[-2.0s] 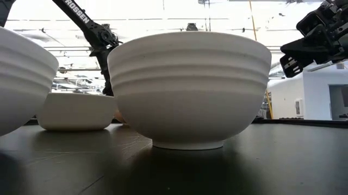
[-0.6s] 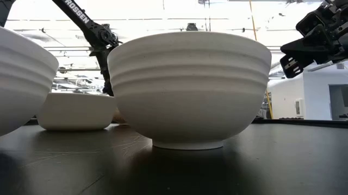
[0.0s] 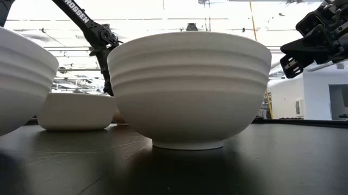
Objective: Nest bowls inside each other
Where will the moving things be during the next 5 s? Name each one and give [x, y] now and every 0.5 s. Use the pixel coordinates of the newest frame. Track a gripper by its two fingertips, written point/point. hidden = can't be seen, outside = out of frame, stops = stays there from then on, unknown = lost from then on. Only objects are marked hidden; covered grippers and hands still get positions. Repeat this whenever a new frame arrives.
pink bowl: [131, 111] [129, 102] [127, 92] [128, 77] [131, 52] [135, 28] [142, 7] [143, 1] [162, 0] [180, 14] [192, 28]
left gripper: [116, 109]/[120, 108] [117, 98]/[122, 96] [119, 87]/[123, 85] [121, 72]/[126, 69] [126, 50]/[130, 48] [130, 29]/[135, 26] [134, 13]/[138, 9] [131, 15]/[135, 9] [145, 18]/[149, 12] [164, 27]/[168, 22] [178, 39]/[183, 36]

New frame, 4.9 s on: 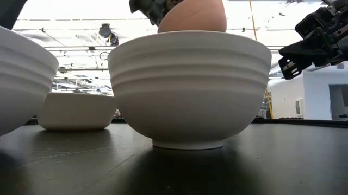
left gripper: [178, 35]/[183, 32] [178, 52]/[183, 50] [178, 70]/[183, 68] [179, 77]/[184, 76] [176, 77]/[181, 76] [173, 78]/[178, 77] [171, 80]/[175, 78] [168, 81]/[172, 80] [166, 80]/[171, 79] [158, 76]/[176, 76] [156, 78]/[178, 77]

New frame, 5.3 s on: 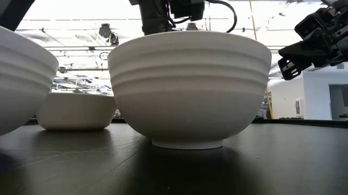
left gripper: [155, 79]/[179, 77] [154, 76]/[180, 75] [154, 73]/[181, 72] [153, 61]/[182, 60] outside outside outside outside [89, 50]/[60, 58] [85, 52]/[59, 62] [81, 53]/[58, 65]
right gripper: [278, 52]/[287, 79] [278, 52]/[287, 79] [278, 52]/[287, 79] [277, 54]/[287, 80] [277, 54]/[287, 81] [277, 54]/[287, 81] [277, 54]/[287, 81] [277, 54]/[287, 80] [277, 54]/[287, 80] [281, 38]/[285, 68] [285, 21]/[283, 56]

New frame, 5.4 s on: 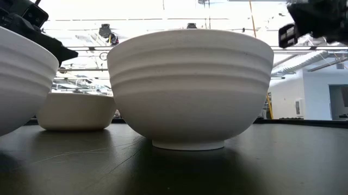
off-white ribbed bowl: [190, 87] [190, 87] [190, 87] [190, 87] [190, 87] [190, 86] [188, 83] [169, 87] [169, 87] [161, 61] [154, 34]
right gripper: [288, 8]/[281, 46] [264, 0]/[270, 23] [259, 0]/[252, 4] [254, 3]/[243, 3] [248, 21]/[231, 9] [253, 44]/[224, 21] [276, 76]/[225, 41] [258, 66]/[204, 31] [263, 71]/[201, 26] outside outside

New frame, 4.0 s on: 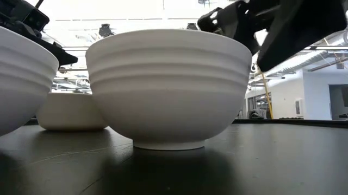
pink bowl: hidden hidden hidden [170, 86] [170, 86] [170, 86] [170, 86] [170, 86] [170, 86] [170, 86] [178, 86]
off-white ribbed bowl: [169, 87] [161, 61] [154, 34] [152, 9] [173, 7] [185, 6] [210, 1] [207, 12] [187, 39] [174, 53] [178, 69]
brown bowl: hidden hidden hidden [170, 97] [170, 97] [170, 97] [170, 97] [170, 97] [170, 97] [170, 97] [178, 96]
green ribbed bowl: hidden hidden hidden [170, 108] [170, 108] [170, 108] [170, 108] [170, 108] [170, 108] [170, 108] [177, 107]
right gripper: [263, 71]/[201, 26] outside outside outside outside outside outside [214, 2]/[212, 0] [194, 25]/[195, 22] [182, 37]/[184, 34] [186, 53]/[186, 50]

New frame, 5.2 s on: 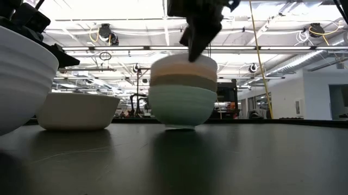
pink bowl: [183, 86] [186, 93] [186, 93] [183, 92] [181, 92] stops
off-white ribbed bowl: [184, 77] [186, 86] [186, 86] [183, 85] [182, 84] stops
left gripper: [80, 62]/[55, 73] [80, 62]/[55, 73] [80, 62]/[55, 73] [80, 62]/[55, 73] [80, 62]/[55, 73] [80, 62]/[55, 73] [80, 62]/[55, 73] [79, 63]/[55, 74] [80, 63]/[55, 74] [81, 61]/[55, 73] [84, 56]/[57, 68]
right gripper: [191, 61]/[190, 58] [191, 74]/[190, 70] [190, 74]/[189, 71] [188, 74]/[186, 70] [187, 73]/[186, 69] [186, 74]/[184, 70] [184, 70]/[183, 62] [181, 62]/[183, 49] [193, 19]/[196, 15] [246, 21]/[262, 34] [262, 34]/[272, 51]

